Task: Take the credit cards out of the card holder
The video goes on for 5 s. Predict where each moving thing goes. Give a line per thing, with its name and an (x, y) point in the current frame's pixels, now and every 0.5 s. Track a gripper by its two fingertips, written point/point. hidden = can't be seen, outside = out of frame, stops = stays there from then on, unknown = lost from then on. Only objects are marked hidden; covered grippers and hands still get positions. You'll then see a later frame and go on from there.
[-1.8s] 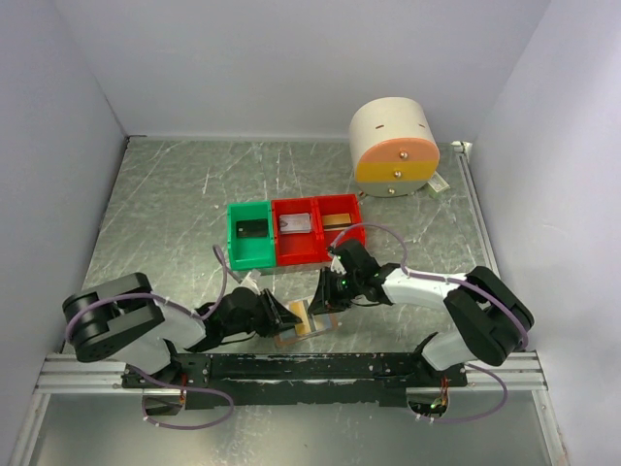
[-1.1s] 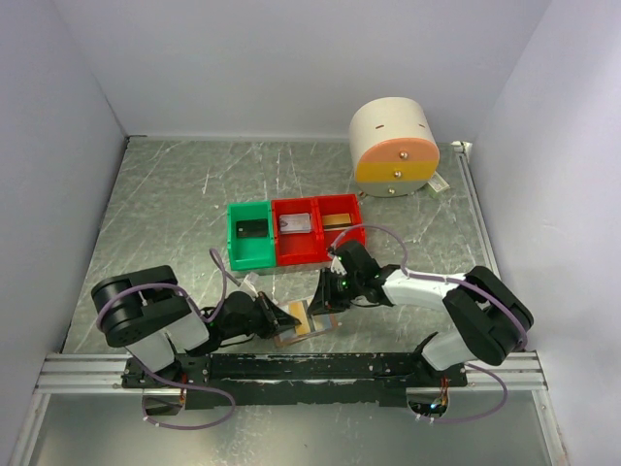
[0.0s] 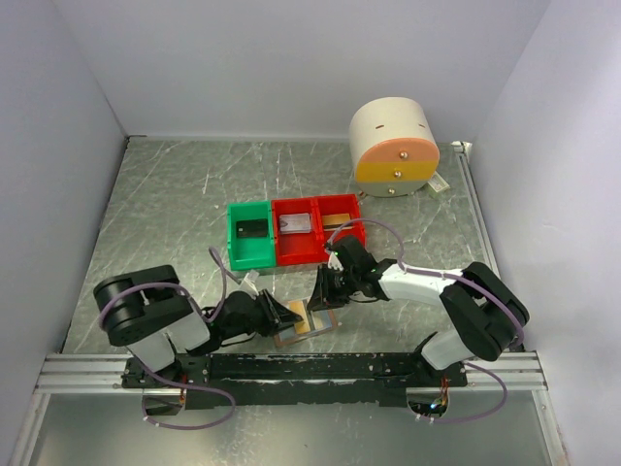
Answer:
gold card with black stripe: (301, 317) (298, 317) (295, 317) (289, 312) (282, 306) (281, 296) (287, 287) (295, 286) stops
robot's left gripper: (298, 320)/(302, 317) (299, 321)/(299, 321) (295, 319)/(295, 319) (284, 315)/(284, 315) (280, 309)/(280, 309) (277, 299)/(277, 299) (284, 292)/(284, 292) stops
robot's right gripper: (309, 308)/(313, 309) (309, 308)/(313, 309) (311, 307)/(315, 307) (310, 306)/(315, 306) (312, 296)/(319, 296) (334, 252)/(354, 258) (320, 265)/(328, 265) (303, 286)/(304, 284) (300, 285)/(299, 284) stops

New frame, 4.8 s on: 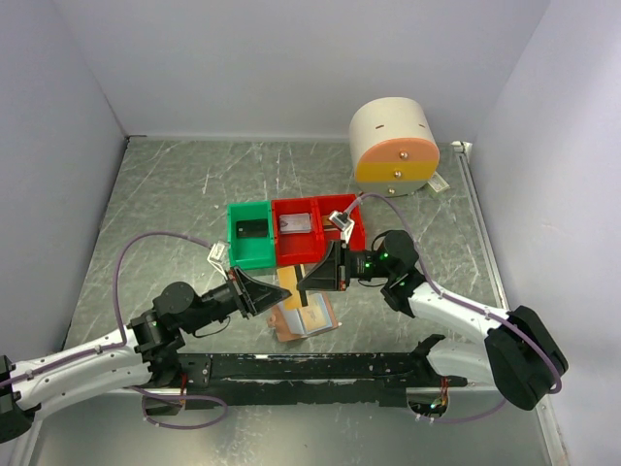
gold card with black stripe: (292, 286) (293, 287) (298, 277) (306, 259) (316, 242) (333, 232) (333, 225) hidden hidden hidden hidden
robot's left gripper: (289, 291)/(289, 291) (289, 291)/(290, 291) (284, 293)/(291, 295) (262, 297)/(279, 294) (238, 288)/(266, 282) (187, 248)/(215, 235) (165, 240)/(197, 231) stops
robot's right gripper: (297, 286)/(297, 286) (297, 286)/(297, 286) (297, 282)/(297, 282) (300, 261)/(300, 261) (319, 241)/(319, 241) (333, 234)/(334, 234) (339, 231)/(340, 230) (341, 224)/(342, 223) (341, 222)/(341, 221) (339, 215)/(340, 214) (336, 214)/(336, 214)

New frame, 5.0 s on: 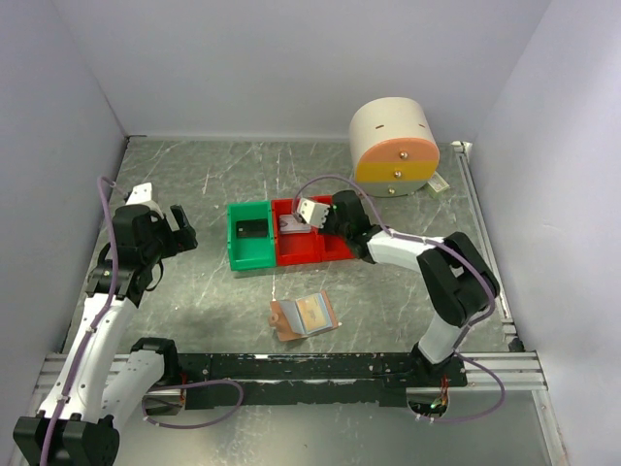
robot's left gripper: (161, 239)/(193, 231) (161, 239)/(193, 231) (162, 240)/(195, 232) (164, 240)/(196, 233) (165, 241)/(197, 233) (166, 241)/(199, 234) (179, 243)/(209, 237) (231, 279)/(252, 275) (258, 317)/(285, 309) (262, 322)/(287, 311) (269, 322)/(284, 316)
robot's right gripper: (335, 214)/(336, 214) (333, 221)/(334, 220) (333, 227)/(335, 219) (331, 232)/(335, 219) (327, 233)/(332, 220) (331, 208)/(346, 194) (337, 221)/(366, 219) (314, 288)/(328, 292) (312, 295)/(325, 298) stops

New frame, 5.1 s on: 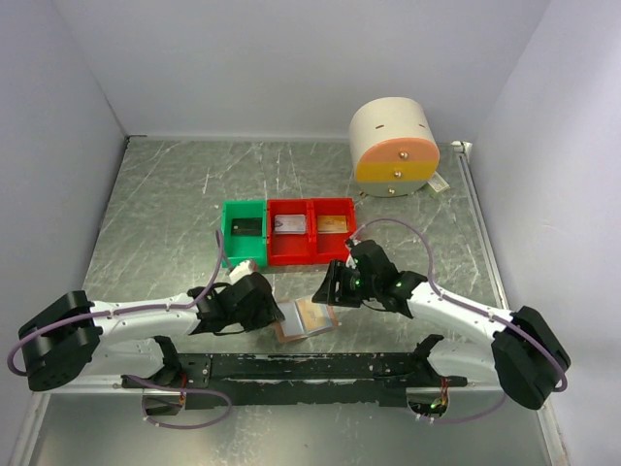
gold card with grey stripe: (311, 314) (311, 315) (309, 314) (309, 312) (307, 312) (303, 313) (299, 314) (296, 316) stops
robot's left gripper: (269, 322)/(283, 316) (269, 323)/(277, 320) (271, 322)/(275, 320) (271, 320)/(275, 319) (271, 320)/(274, 319) (270, 320)/(273, 319) (271, 320)/(274, 319) (271, 318)/(276, 317) (259, 315)/(271, 311) (262, 319)/(276, 315) (283, 331)/(292, 330)
robot's right gripper: (314, 299)/(328, 302) (311, 311)/(324, 312) (309, 311)/(321, 313) (307, 305)/(319, 307) (304, 306)/(317, 308) (297, 305)/(308, 307) (291, 306)/(301, 309) (282, 314)/(292, 316) (283, 305)/(295, 306) (289, 312)/(302, 312) (290, 317)/(300, 317)

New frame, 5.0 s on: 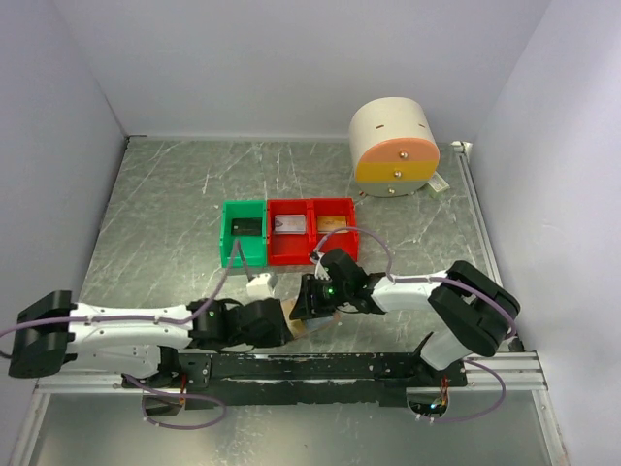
robot's left gripper: (285, 336)/(292, 336) (283, 338)/(292, 336) (279, 323)/(289, 320) (280, 321)/(285, 319) (275, 324)/(279, 323) (275, 324)/(279, 323) (268, 323)/(279, 319) (282, 323)/(291, 321) (282, 323)/(288, 321) (282, 323)/(287, 322) (282, 323)/(293, 321)
robot's right gripper: (291, 317)/(299, 318) (294, 317)/(301, 317) (293, 315)/(299, 316) (294, 316)/(298, 316) (296, 317)/(300, 317) (299, 318)/(300, 318) (307, 319)/(307, 319) (307, 320)/(308, 320) (305, 319)/(307, 320) (308, 315)/(308, 315) (309, 315)/(310, 316)

